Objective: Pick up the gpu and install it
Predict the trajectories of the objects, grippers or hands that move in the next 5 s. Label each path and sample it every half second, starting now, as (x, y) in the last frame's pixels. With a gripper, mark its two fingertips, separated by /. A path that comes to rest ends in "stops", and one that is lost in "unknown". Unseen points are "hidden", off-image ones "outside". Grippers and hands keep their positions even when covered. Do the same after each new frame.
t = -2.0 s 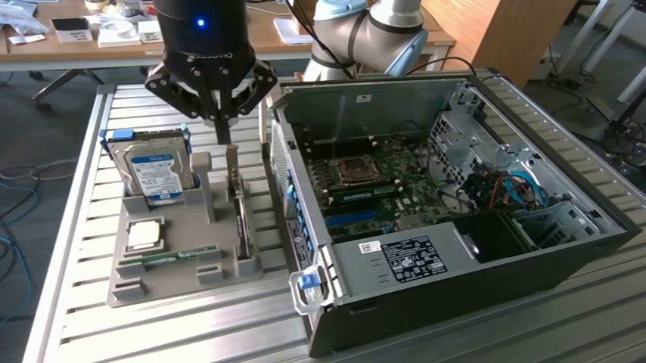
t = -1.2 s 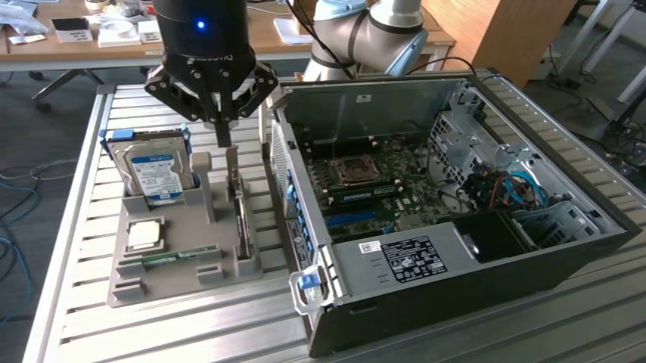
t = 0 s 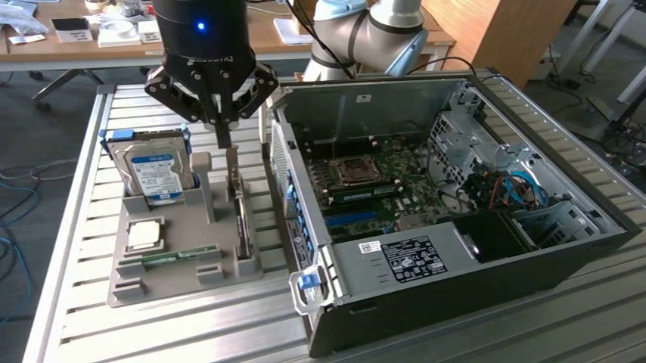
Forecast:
gripper: (225, 146)/(224, 146) (225, 146)/(224, 146) (228, 145)/(222, 146) (236, 145)/(214, 146) (241, 144)/(208, 146) stops

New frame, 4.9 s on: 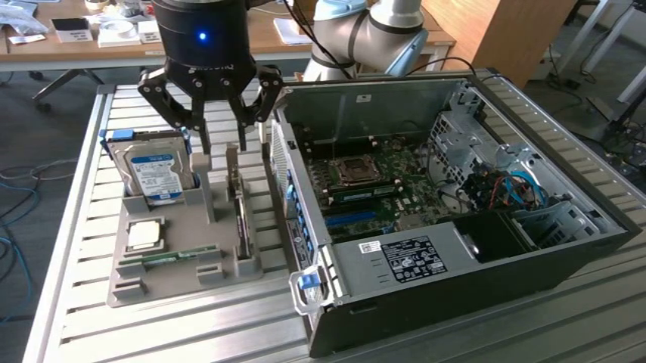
gripper: (241, 148)/(209, 151) (241, 149)/(209, 152) (241, 149)/(209, 152) (241, 150)/(209, 153) (242, 150)/(209, 153) (242, 150)/(209, 153) (242, 152)/(210, 155) (242, 157)/(211, 159) (242, 158)/(211, 161) stops

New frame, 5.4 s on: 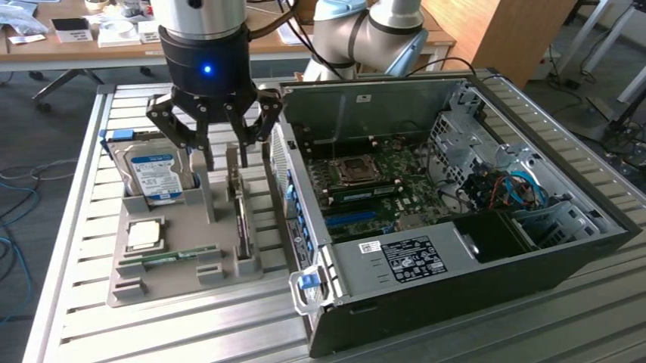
gripper: (243, 165)/(212, 167) (243, 167)/(213, 170) (243, 168)/(213, 171) (244, 170)/(213, 173) (244, 172)/(214, 174) (244, 172)/(214, 175) (244, 173)/(214, 176) (244, 176)/(214, 179) stops

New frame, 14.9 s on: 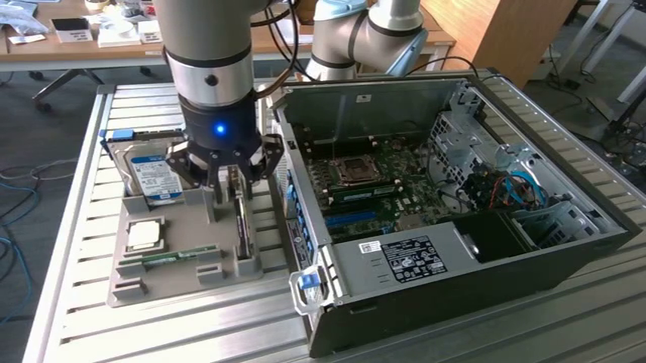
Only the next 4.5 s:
gripper: (249, 197)/(221, 200) (249, 201)/(222, 204) (249, 204)/(222, 207) (250, 205)/(224, 209) (251, 207)/(224, 210) (251, 209)/(224, 212) (251, 209)/(224, 212) (251, 210)/(225, 213) stops

